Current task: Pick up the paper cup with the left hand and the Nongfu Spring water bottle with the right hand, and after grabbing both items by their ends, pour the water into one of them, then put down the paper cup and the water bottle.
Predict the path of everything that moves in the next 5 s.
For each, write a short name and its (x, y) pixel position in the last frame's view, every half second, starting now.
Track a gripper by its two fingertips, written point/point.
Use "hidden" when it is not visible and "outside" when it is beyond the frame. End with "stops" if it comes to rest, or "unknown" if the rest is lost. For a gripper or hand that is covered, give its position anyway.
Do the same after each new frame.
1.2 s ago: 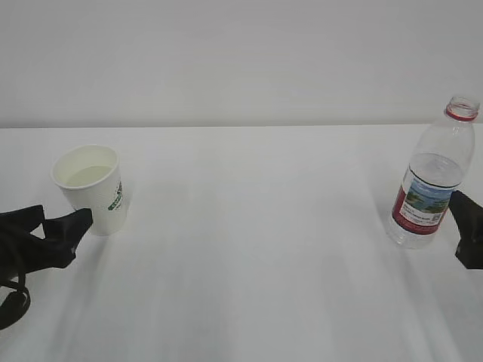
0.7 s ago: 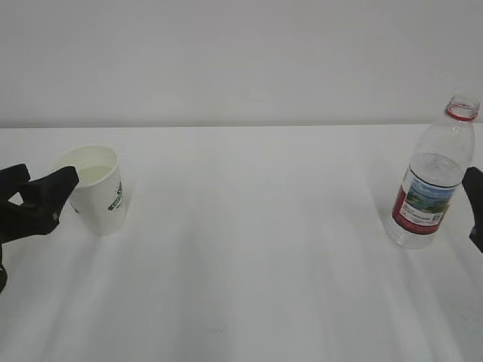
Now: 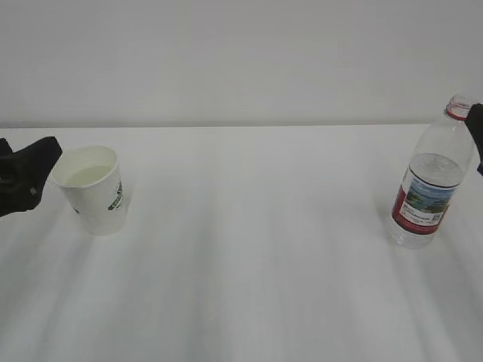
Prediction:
robot's left gripper: (7, 143)/(48, 141) outside/(21, 115) outside/(4, 108) outside outside outside outside stops
robot's right gripper: (481, 118)/outside outside outside outside outside outside stops

